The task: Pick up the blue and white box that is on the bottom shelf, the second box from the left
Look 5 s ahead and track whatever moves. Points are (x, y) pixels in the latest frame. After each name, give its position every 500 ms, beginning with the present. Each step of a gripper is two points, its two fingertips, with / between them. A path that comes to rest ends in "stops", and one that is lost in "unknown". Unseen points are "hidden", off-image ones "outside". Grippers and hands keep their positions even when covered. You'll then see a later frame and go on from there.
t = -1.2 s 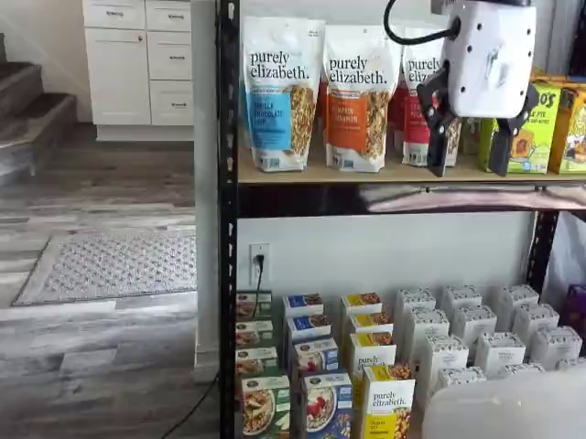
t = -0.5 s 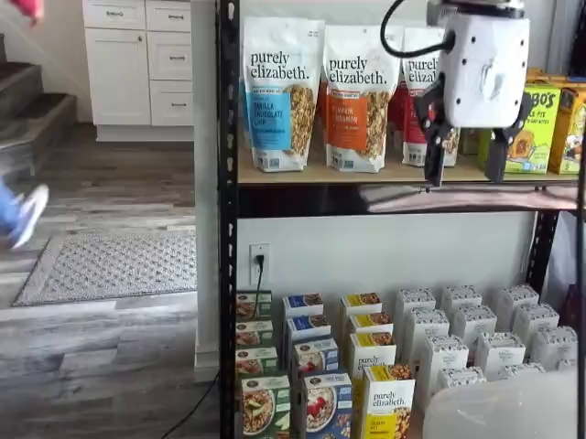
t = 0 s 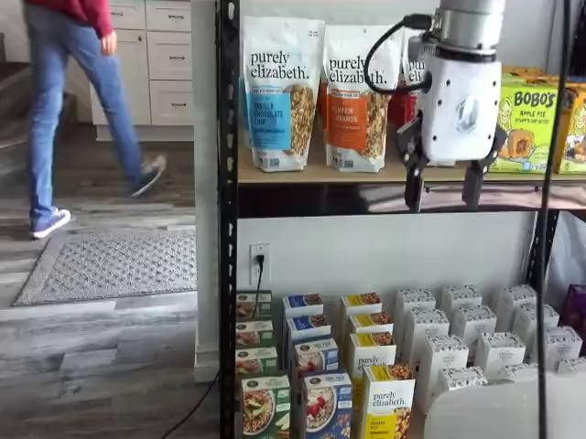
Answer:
gripper: (414, 212)/(472, 209) (404, 246)/(459, 241) (398, 274)/(451, 270) (389, 301)/(439, 296) (373, 325)/(422, 320) (359, 348)/(406, 344) (351, 365)/(396, 361) (343, 383)/(387, 377) (336, 392)/(380, 386) (330, 399)/(373, 394) (324, 406)/(367, 401)

